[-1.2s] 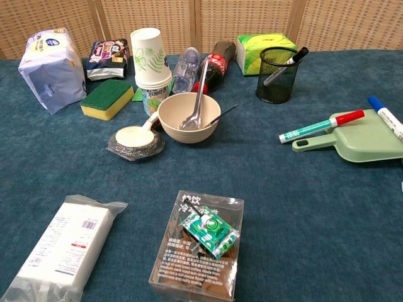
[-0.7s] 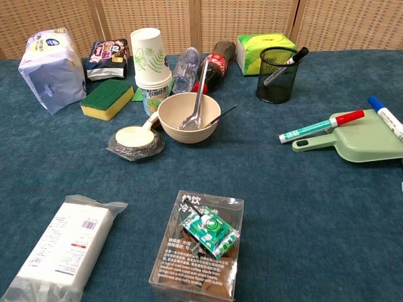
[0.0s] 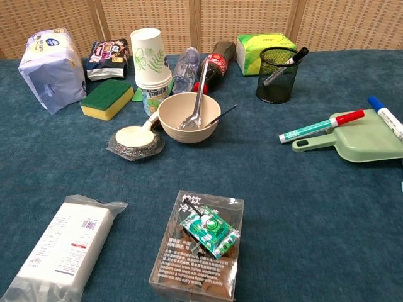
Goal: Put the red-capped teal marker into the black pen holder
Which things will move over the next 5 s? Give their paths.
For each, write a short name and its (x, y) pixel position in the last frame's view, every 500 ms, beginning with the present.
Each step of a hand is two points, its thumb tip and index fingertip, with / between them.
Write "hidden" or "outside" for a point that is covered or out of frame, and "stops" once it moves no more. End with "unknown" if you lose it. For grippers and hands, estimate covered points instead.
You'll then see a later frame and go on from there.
red-capped teal marker: (322, 126) (322, 126) (322, 126) (322, 126) (322, 126) (322, 126) (322, 127) (325, 126) (328, 104) (337, 49) (339, 10)
five-fingered robot hand: outside outside (324, 123)/(313, 95) (317, 130)/(306, 105) (313, 133)/(304, 111) (316, 134)/(310, 117) (320, 136)/(317, 122) (321, 134)/(325, 122) (324, 114)/(328, 102) (336, 58)/(340, 45) (344, 16)/(346, 5)

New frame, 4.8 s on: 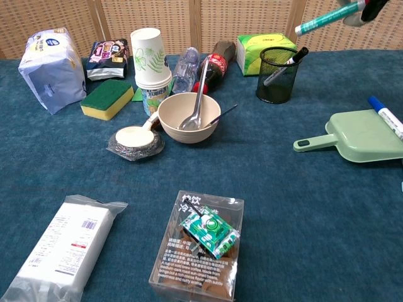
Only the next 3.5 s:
red-capped teal marker: (341, 13) (337, 5) (314, 24) (288, 32) (280, 43) (273, 62) (270, 65) (270, 65)
five-fingered robot hand: (344, 21)/(348, 8) (345, 9)/(343, 0) (322, 26)/(317, 15) (296, 31)/(291, 21) (293, 34)/(284, 24) (304, 15)/(293, 4) (327, 4)/(316, 0) outside

